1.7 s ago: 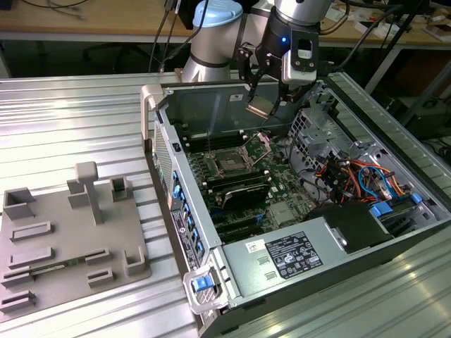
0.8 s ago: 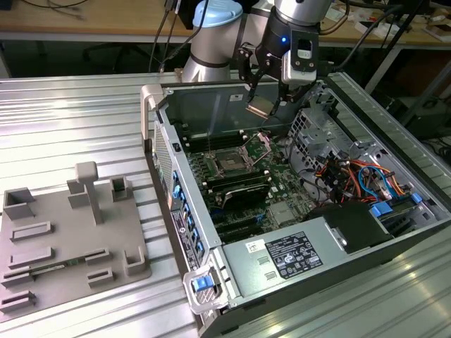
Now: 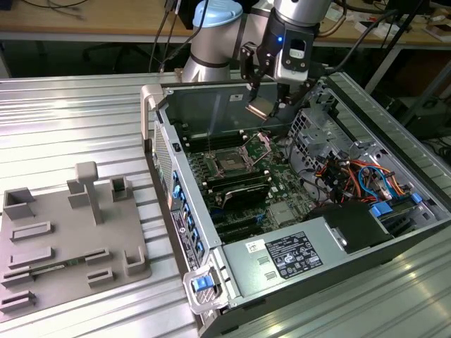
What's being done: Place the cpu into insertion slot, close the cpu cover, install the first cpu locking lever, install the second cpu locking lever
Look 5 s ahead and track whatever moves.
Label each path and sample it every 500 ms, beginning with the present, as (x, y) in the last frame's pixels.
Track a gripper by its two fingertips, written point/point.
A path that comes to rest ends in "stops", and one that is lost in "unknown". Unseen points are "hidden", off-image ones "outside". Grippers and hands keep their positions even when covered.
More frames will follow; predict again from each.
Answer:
gripper: (274, 110)/(254, 99) (274, 111)/(255, 99) (274, 112)/(256, 99) (274, 113)/(257, 99) (274, 115)/(258, 100) (273, 115)/(259, 101) (273, 116)/(260, 101) (271, 117)/(259, 102) (270, 118)/(259, 102) (268, 119)/(257, 103) (266, 120)/(256, 104)

